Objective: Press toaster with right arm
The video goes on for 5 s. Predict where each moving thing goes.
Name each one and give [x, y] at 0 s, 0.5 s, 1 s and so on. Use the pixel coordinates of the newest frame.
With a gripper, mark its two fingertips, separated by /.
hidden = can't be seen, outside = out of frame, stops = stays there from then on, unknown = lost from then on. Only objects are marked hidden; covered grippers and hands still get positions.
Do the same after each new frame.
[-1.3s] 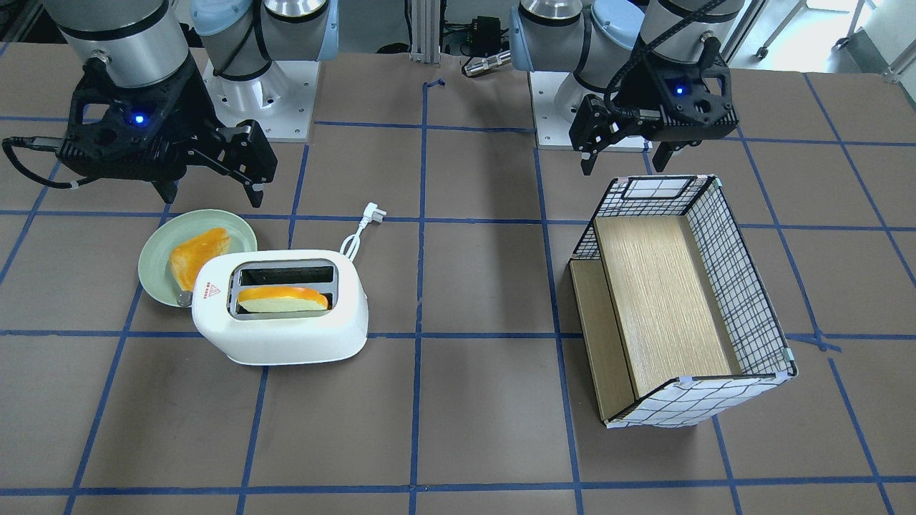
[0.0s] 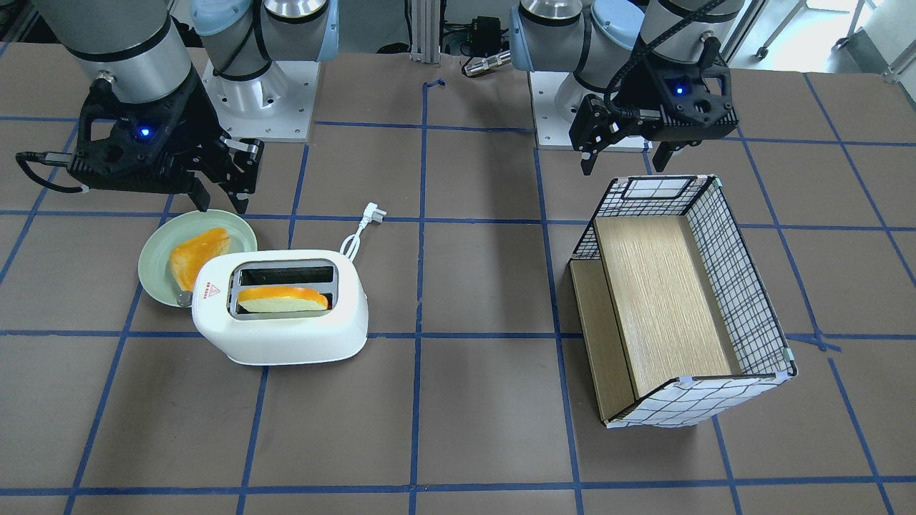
robot's right gripper: [247, 207]/[201, 204] [189, 211]/[189, 211] [131, 235]/[131, 235] [154, 262]/[154, 262] [173, 278]/[173, 278] [177, 287]/[177, 287] [182, 293]/[182, 293] [187, 296]/[187, 296] [187, 301]/[187, 301] [189, 306]/[189, 306] [193, 310]/[193, 310]

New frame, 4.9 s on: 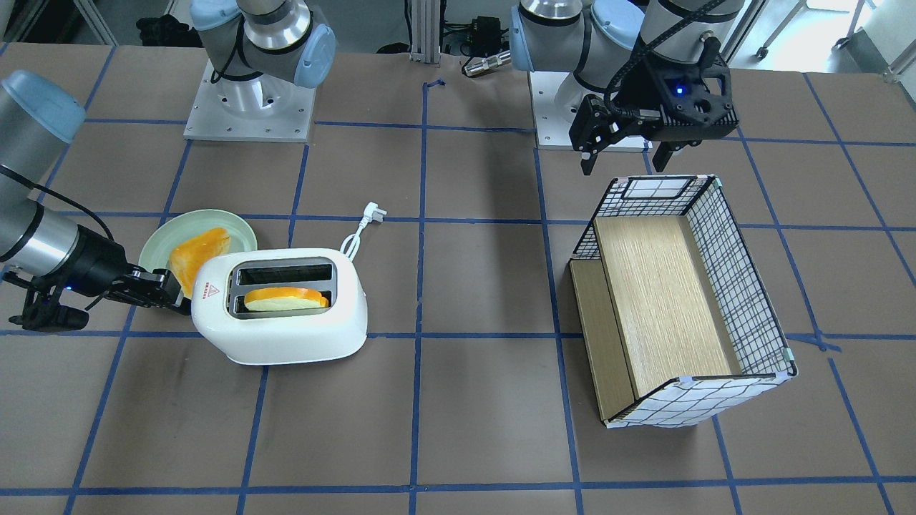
robot's right gripper: [192, 309]/[192, 309] [197, 311]/[197, 311] [200, 314]/[200, 314] [197, 314]/[196, 314] [188, 307]/[188, 307] [175, 291]/[174, 291] [152, 271]/[151, 271] [140, 233]/[140, 233] [186, 206]/[186, 206] [224, 201]/[224, 201] [242, 207]/[204, 204]

